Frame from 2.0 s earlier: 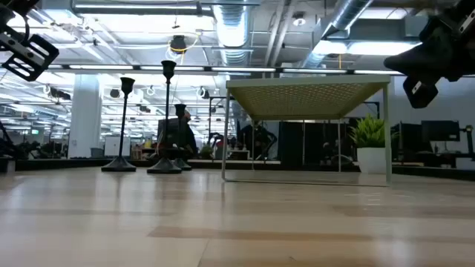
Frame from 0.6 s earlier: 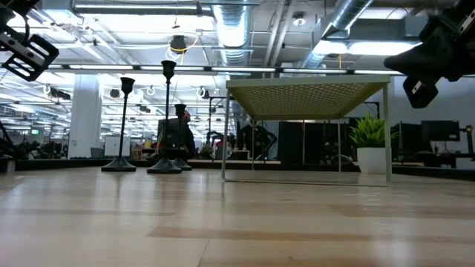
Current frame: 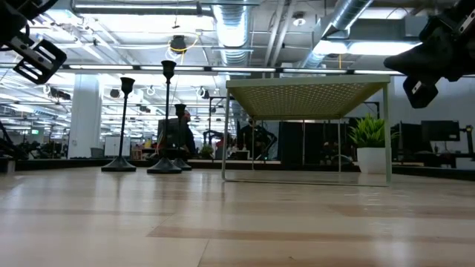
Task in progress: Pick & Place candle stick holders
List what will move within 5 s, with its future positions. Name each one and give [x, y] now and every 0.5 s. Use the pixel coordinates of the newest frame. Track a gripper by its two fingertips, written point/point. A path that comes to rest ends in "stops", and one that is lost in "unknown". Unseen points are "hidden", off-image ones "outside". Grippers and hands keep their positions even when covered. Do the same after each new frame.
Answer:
left gripper: [42, 84]/[66, 56] [41, 82]/[66, 55] [42, 73]/[67, 47] [52, 50]/[73, 31] [65, 37]/[81, 23] outside [154, 3]/[168, 0] [160, 48]/[180, 43] [161, 69]/[180, 64] [159, 81]/[177, 78] [161, 92]/[179, 89]
right gripper: [384, 63]/[387, 59] [384, 63]/[387, 59] [389, 37]/[394, 34] [398, 1]/[404, 0] outside outside outside outside outside outside outside

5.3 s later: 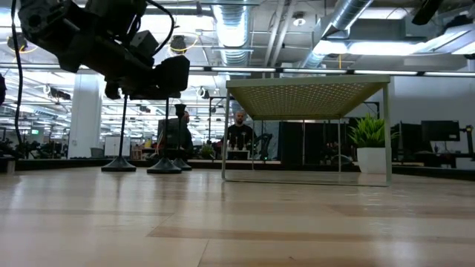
tall black candlestick holder: [166, 119] [169, 119] [194, 62] [229, 42] [266, 36] [264, 47] [263, 57] [267, 63] [267, 65] stops
left gripper: [163, 99]/[180, 96] [168, 97]/[178, 96] [194, 36]/[204, 35] [227, 15]/[236, 14] [260, 9]/[269, 6] [260, 31]/[269, 28] [261, 49]/[270, 47] [265, 53]/[273, 51] [266, 56]/[274, 53] [266, 58]/[275, 56] [253, 45]/[263, 40]

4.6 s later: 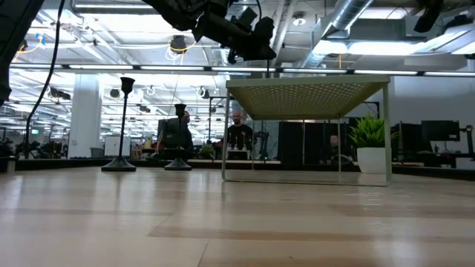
left gripper: [266, 59]/[275, 56] [250, 42]/[260, 36] [240, 32]/[250, 24] outside outside outside outside outside outside outside outside

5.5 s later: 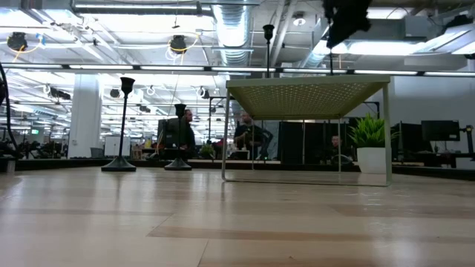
black candlestick holder: [330, 47] [318, 58] [319, 66] [317, 68] [314, 69] [317, 69] stops
left gripper: outside outside outside outside outside outside outside [162, 13]/[177, 6] [142, 44]/[160, 39] [117, 81]/[137, 81] [109, 100]/[129, 102]
right gripper: [327, 46]/[332, 47] [314, 59]/[319, 61] [315, 69]/[320, 71] [314, 72]/[319, 75] [314, 69]/[319, 73] [320, 55]/[327, 62] [327, 42]/[334, 50] outside outside outside outside

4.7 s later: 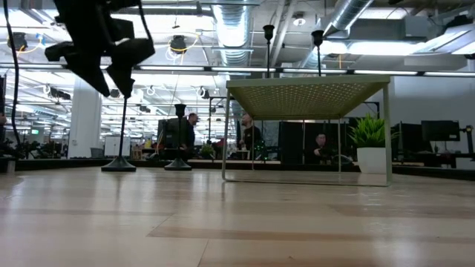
tall black candlestick holder: [122, 125] [122, 125] [122, 125] [122, 125] [122, 125] [122, 125] [122, 125] [122, 125] [124, 125] [145, 100] [195, 45]
left gripper: [108, 96]/[128, 97] [109, 102]/[129, 105] [114, 106]/[130, 105] [115, 108]/[128, 105] [108, 107]/[123, 108] [109, 103]/[132, 106] [112, 104]/[136, 104] [118, 106]/[134, 105] [123, 106]/[132, 105] [145, 81]/[152, 79] [174, 40]/[182, 39]

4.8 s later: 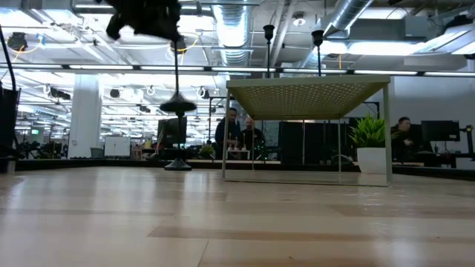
tall black candlestick holder: [177, 65] [223, 15] [248, 39] [268, 59] stops
left gripper: [174, 40]/[182, 39] outside outside [266, 43]/[272, 41] [265, 45]/[272, 43] [256, 43]/[265, 41] [236, 34]/[247, 31] [216, 26]/[229, 22] [155, 92]/[171, 91] [163, 124]/[180, 128] [170, 129]/[184, 129]

